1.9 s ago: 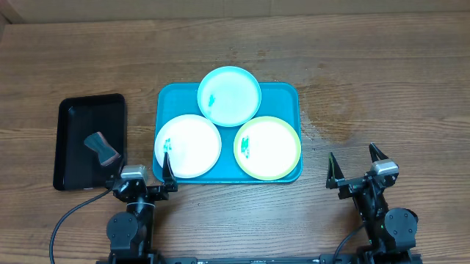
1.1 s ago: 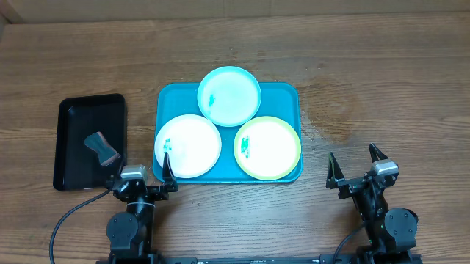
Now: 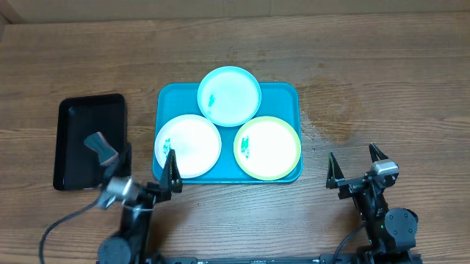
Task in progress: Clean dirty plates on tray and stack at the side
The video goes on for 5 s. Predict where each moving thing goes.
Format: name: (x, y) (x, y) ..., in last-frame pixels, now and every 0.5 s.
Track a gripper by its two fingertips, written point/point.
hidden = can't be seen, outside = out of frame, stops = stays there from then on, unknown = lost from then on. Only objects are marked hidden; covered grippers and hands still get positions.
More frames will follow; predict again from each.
robot's left gripper: (130, 144)/(170, 153) (91, 131)/(140, 129) (69, 100)/(113, 85) (62, 148)/(97, 126) (83, 160)/(113, 139) (96, 164)/(121, 147) (100, 161)/(118, 149) (100, 160)/(117, 148) (110, 156)/(110, 156) (88, 153)/(116, 134) (98, 142)/(101, 140)

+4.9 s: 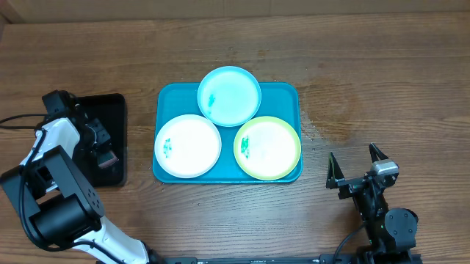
green and pink sponge: (104, 154) (104, 154) (97, 153) (67, 119) (60, 105) (74, 109) (183, 126) (184, 145) (185, 158) stops
robot's left gripper: (94, 146)/(107, 137) (88, 156)/(117, 138) (101, 149)/(101, 149) (62, 109)/(62, 108) (83, 126)/(84, 126) (82, 108)/(82, 107) (183, 138)/(184, 138) (175, 154)/(204, 149) (118, 119)/(154, 107) (94, 127)/(130, 109) (94, 128)/(129, 109)
robot's right gripper: (329, 154)/(368, 147) (329, 154)/(368, 147) (329, 154)/(368, 147) (329, 154)/(368, 147) (329, 154)/(368, 147) (329, 154)/(368, 147) (329, 154)/(368, 147) (329, 154)/(368, 147) (329, 154)/(368, 147) (348, 151)/(397, 140) (329, 120)/(379, 90)

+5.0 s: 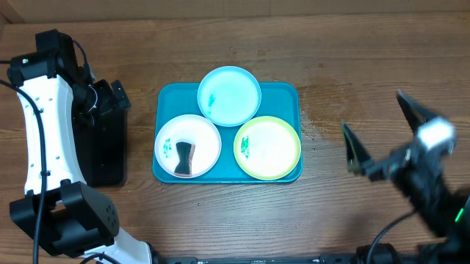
green and pink sponge: (185, 158) (185, 158) (185, 158) (185, 158) (185, 158) (185, 158) (185, 158) (185, 158) (186, 159) (187, 153) (182, 148)
robot's left gripper: (94, 128)/(129, 109) (94, 129)/(129, 108) (95, 130)/(129, 108) (101, 128)/(134, 106) (105, 129)/(133, 110) (119, 125)/(145, 111) (134, 138)/(156, 127) (176, 155)/(194, 149) (179, 159)/(195, 154) (187, 155)/(187, 155) (185, 137)/(185, 137)
robot's right gripper: (329, 120)/(379, 90) (261, 85)/(284, 68) (222, 133)/(251, 124) (212, 131)/(233, 125) (213, 144)/(230, 139) (215, 141)/(229, 137) (218, 141)/(227, 139) (224, 139)/(227, 138) stops

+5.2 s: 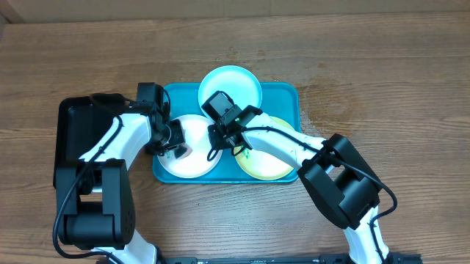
green and pink sponge: (179, 147) (182, 142) (189, 136) (172, 143) (176, 135) (178, 136) (167, 153) (145, 120) (90, 131) (73, 138) (73, 138)
white plate: (189, 146) (188, 146) (188, 145) (185, 146) (185, 144) (187, 143) (187, 143) (190, 144) (180, 103) (181, 85) (181, 89)
robot's left gripper: (174, 144)/(175, 144) (163, 137)/(163, 137) (190, 132)/(191, 132) (165, 140)/(165, 140) (166, 125)/(166, 124) (194, 134)/(194, 134) (160, 152)/(160, 152) (138, 110)/(138, 110) (86, 125)/(86, 125) (67, 135)/(67, 135) (67, 135)/(68, 134)
robot's right gripper: (224, 139)/(227, 138) (223, 140)/(226, 139) (223, 139)/(226, 139) (223, 139)/(226, 139) (222, 140)/(225, 139) (223, 138)/(225, 138) (223, 138)/(224, 138) (224, 133)/(224, 133) (214, 92)/(215, 92) (197, 74)/(197, 74) (193, 79)/(193, 79)

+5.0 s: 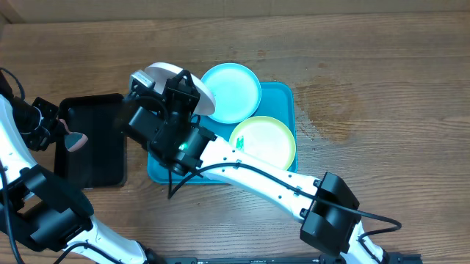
green and pink sponge: (73, 138) (74, 138) (74, 138) (75, 137) (75, 136) (76, 136) (86, 130) (93, 125) stops
white plate: (181, 89) (229, 82) (278, 75) (315, 77) (335, 95) (341, 106) stops
light blue plate: (229, 93) (229, 93) (229, 93) (229, 93) (229, 93) (229, 93) (229, 93) (229, 93) (228, 94) (208, 112) (197, 123)
robot's left gripper: (67, 135)/(68, 134) (68, 135)/(68, 135) (68, 135)/(68, 135) (69, 133)/(69, 133) (70, 133)/(70, 132) (70, 132)/(70, 132) (81, 126)/(82, 126) (88, 120)/(88, 120) stops
robot's right gripper: (193, 79)/(193, 79) (198, 79)/(198, 79) (252, 69)/(252, 69) (379, 81)/(379, 81) (378, 100)/(378, 100) (359, 91)/(373, 95) (257, 71)/(285, 59) (253, 86)/(273, 78) (259, 91)/(264, 90) (230, 112)/(235, 110) (222, 108)/(235, 98)

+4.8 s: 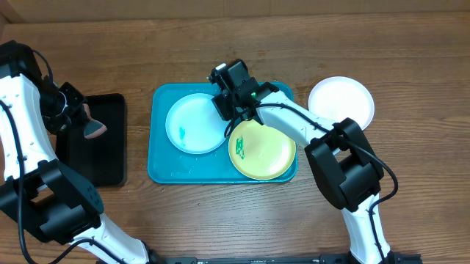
green and pink sponge: (93, 125) (98, 123) (132, 120) (176, 116) (194, 123) (185, 133) (177, 137) (178, 131) (177, 126) (186, 133) (192, 139)
robot's left gripper: (88, 120)/(88, 120) (93, 119)/(93, 119) (127, 113)/(127, 113) (177, 108)/(178, 108) (196, 115)/(196, 115) (188, 131)/(188, 131) (175, 117)/(175, 117) (198, 122)/(198, 121) (166, 120)/(166, 120) (193, 114)/(193, 114) (178, 131)/(178, 131)
robot's right gripper: (221, 108)/(234, 100) (224, 110)/(229, 106) (229, 114)/(230, 114) (230, 120)/(234, 118) (232, 119)/(232, 119) stops

